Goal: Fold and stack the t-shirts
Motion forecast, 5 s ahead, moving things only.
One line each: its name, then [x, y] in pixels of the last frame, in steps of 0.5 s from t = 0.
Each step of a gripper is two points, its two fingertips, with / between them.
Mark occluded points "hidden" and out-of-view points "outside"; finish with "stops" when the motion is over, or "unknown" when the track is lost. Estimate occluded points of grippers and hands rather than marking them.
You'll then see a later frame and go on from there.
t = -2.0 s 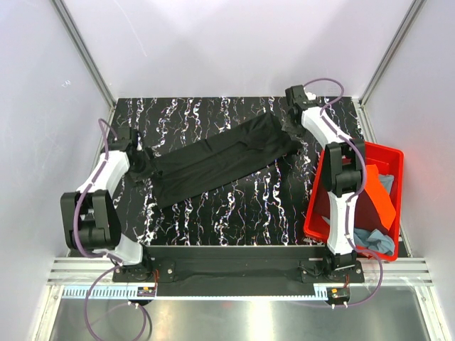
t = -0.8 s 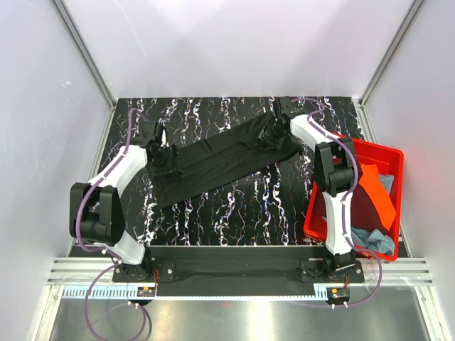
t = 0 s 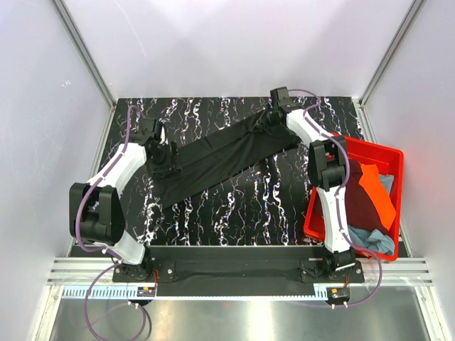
black t-shirt: [223, 158] [223, 157] [223, 157] [225, 158] [228, 159] [231, 165] stops
left gripper: [181, 171]/[159, 178] [181, 171]/[159, 178] [190, 179]/[166, 179] [193, 188]/[169, 188] [198, 197]/[174, 197] [208, 204]/[182, 203] [208, 194]/[179, 195] [194, 186]/[165, 190] [190, 186]/[162, 192] [188, 188]/[161, 194] [201, 187]/[175, 185]
right gripper: [255, 127]/[271, 134] [257, 135]/[274, 143] [278, 130]/[297, 137] [286, 129]/[302, 135] [291, 129]/[306, 135] [287, 128]/[302, 134] [266, 126]/[284, 133] [260, 129]/[278, 137] [252, 126]/[269, 133] [243, 121]/[259, 129] [252, 127]/[272, 135]

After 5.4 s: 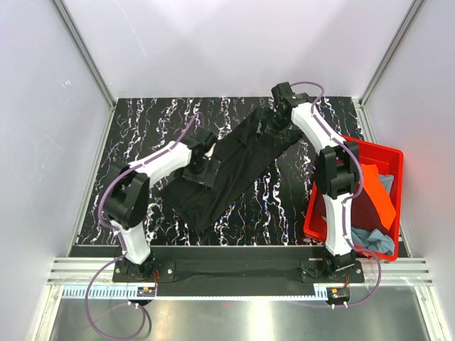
black t-shirt: [230, 168] [228, 170] [227, 174] [228, 177] [228, 177] [228, 176] [224, 164] [223, 161] stops
left gripper: [212, 187]/[187, 178] [211, 194]/[187, 185] [223, 203]/[199, 197] [229, 182]/[203, 180] [231, 157]/[205, 154] [240, 147]/[217, 144] [230, 125]/[209, 130] [216, 128]/[192, 133] [198, 159]/[174, 164] [187, 194]/[163, 200] [187, 199]/[163, 205]
right gripper: [259, 133]/[283, 141] [247, 132]/[271, 138] [233, 134]/[257, 136] [243, 129]/[271, 131] [265, 137]/[296, 142] [282, 163]/[315, 171] [281, 165]/[314, 175] [255, 179]/[284, 183] [238, 193]/[260, 191] [230, 203]/[250, 197] [221, 207]/[243, 203]

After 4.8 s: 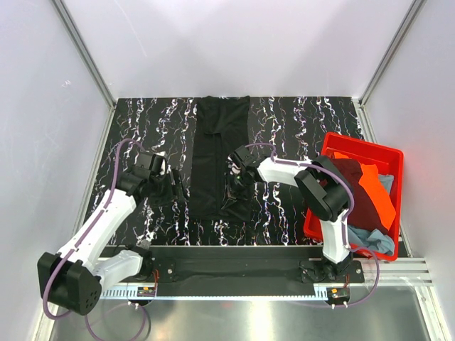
black t-shirt: [222, 159] [222, 159] [222, 159] [222, 159] [222, 160] [222, 162] [223, 158] [223, 151] [223, 145] stops
left gripper: [186, 198]/[161, 205] [191, 202]/[168, 207] [194, 206]/[173, 211] [197, 210]/[176, 215] [196, 213]/[178, 217] [186, 214]/[176, 216] [185, 199]/[182, 200] [192, 172]/[189, 174] [197, 149]/[194, 150] [198, 143]/[190, 144] [194, 142]/[176, 145]
right gripper: [223, 207]/[244, 201] [218, 207]/[241, 206] [227, 209]/[250, 208] [239, 211]/[260, 213] [247, 212]/[265, 214] [252, 207]/[263, 209] [255, 188]/[260, 190] [252, 167]/[257, 169] [249, 149]/[254, 150] [250, 142]/[258, 144] [255, 136]/[270, 140]

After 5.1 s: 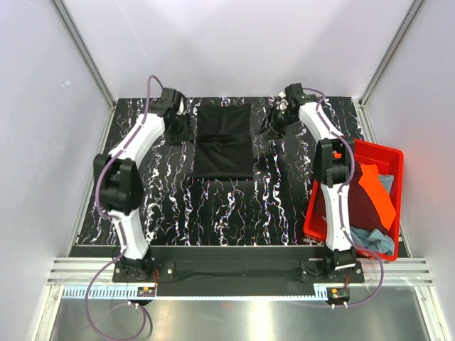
black t-shirt: [224, 142] [224, 144] [225, 147] [225, 171] [225, 186] [225, 186] [225, 185] [225, 183] [227, 182] stops
left gripper: [193, 142]/[173, 145] [202, 160]/[185, 164] [209, 172]/[195, 176] [212, 183]/[197, 186] [217, 187]/[200, 189] [218, 182]/[204, 183] [218, 174]/[206, 175] [210, 176]/[196, 178] [206, 181]/[189, 184] [201, 204]/[184, 209] [202, 217]/[183, 227]
right gripper: [257, 134]/[274, 139] [248, 158]/[263, 158] [245, 174]/[257, 174] [247, 185]/[263, 182] [242, 186]/[258, 183] [233, 178]/[247, 176] [236, 172]/[250, 169] [245, 174]/[258, 171] [249, 177]/[261, 175] [255, 201]/[271, 201] [258, 218]/[275, 222]

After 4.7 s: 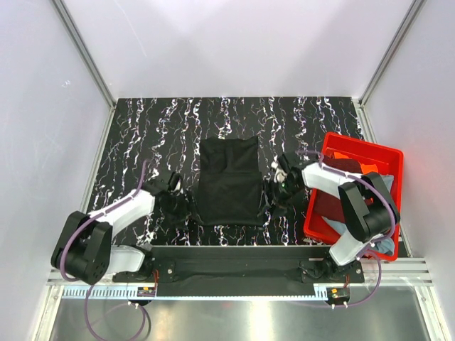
black t-shirt: [229, 182] [229, 182] [229, 182] [229, 182] [228, 186] [227, 191] [226, 180] [226, 170] [229, 159] stops
left gripper: [199, 218]/[181, 224] [204, 216]/[186, 230] [201, 220]/[184, 227] [200, 221]/[186, 226] [194, 223]/[184, 227] [188, 221]/[182, 223] [191, 184]/[187, 187] [196, 148]/[192, 149] [201, 132]/[196, 135] [201, 123]/[184, 131] [212, 144]/[199, 147]
right gripper: [259, 215]/[277, 216] [257, 220]/[274, 228] [256, 220]/[273, 227] [254, 222]/[269, 226] [257, 225]/[268, 227] [261, 222]/[267, 224] [257, 187]/[262, 188] [257, 150]/[262, 152] [259, 137]/[266, 141] [259, 125]/[279, 134] [243, 144]/[257, 144]

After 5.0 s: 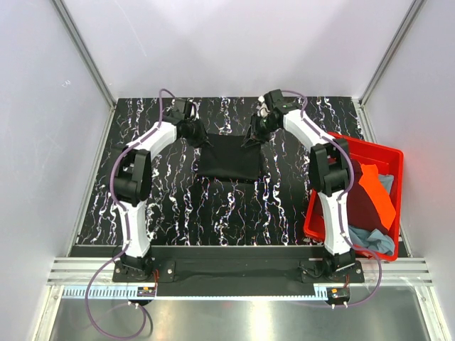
black t-shirt: [230, 157] [230, 157] [230, 155] [229, 154] [229, 154] [229, 154] [229, 154] [226, 153] [264, 139] [294, 127] [316, 117]
left gripper: [212, 145]/[198, 148] [217, 135]/[203, 139] [214, 134]/[201, 138] [207, 129]/[188, 135] [190, 176]/[170, 186] [186, 196]/[167, 204] [188, 199]/[168, 204] [185, 192]/[166, 198] [177, 199]/[157, 203] [174, 194]/[152, 198] [175, 185]/[151, 189]
right gripper: [242, 145]/[257, 144] [244, 139]/[259, 139] [254, 134]/[266, 138] [256, 122]/[276, 131] [261, 137]/[285, 146] [257, 143]/[271, 154] [249, 142]/[263, 147] [247, 143]/[254, 144] [281, 132]/[286, 132] [307, 118]/[311, 119] [326, 107]/[330, 109]

